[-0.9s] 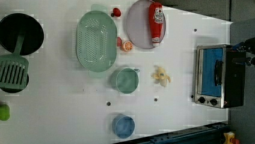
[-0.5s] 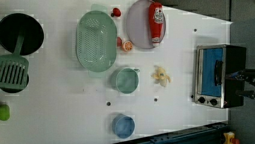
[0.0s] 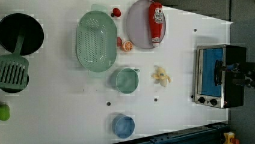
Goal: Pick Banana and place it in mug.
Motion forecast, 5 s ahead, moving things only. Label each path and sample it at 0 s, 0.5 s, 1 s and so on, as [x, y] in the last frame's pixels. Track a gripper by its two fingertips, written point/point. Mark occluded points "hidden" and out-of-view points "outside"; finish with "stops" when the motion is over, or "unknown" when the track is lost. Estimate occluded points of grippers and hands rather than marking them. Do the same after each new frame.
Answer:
yellow peeled toy banana: [161, 76] [161, 76] [162, 76] [165, 76] [168, 76] [172, 76] [214, 76] [203, 79] [172, 83] [147, 85] [133, 84]
black robot gripper: [220, 68]/[233, 81] [191, 67]/[204, 71] [166, 72]/[169, 73] [167, 73]/[169, 74] [167, 75]/[169, 76] [169, 76]/[171, 78] [210, 75]/[212, 77] [199, 78]/[200, 80] [167, 82]/[168, 85] [142, 83]/[143, 85] [132, 82]/[132, 84]

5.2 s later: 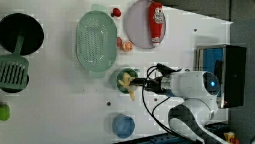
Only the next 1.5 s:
black robot gripper: [130, 82]/[130, 84] [142, 71]/[157, 79] [192, 67]/[206, 80] outside

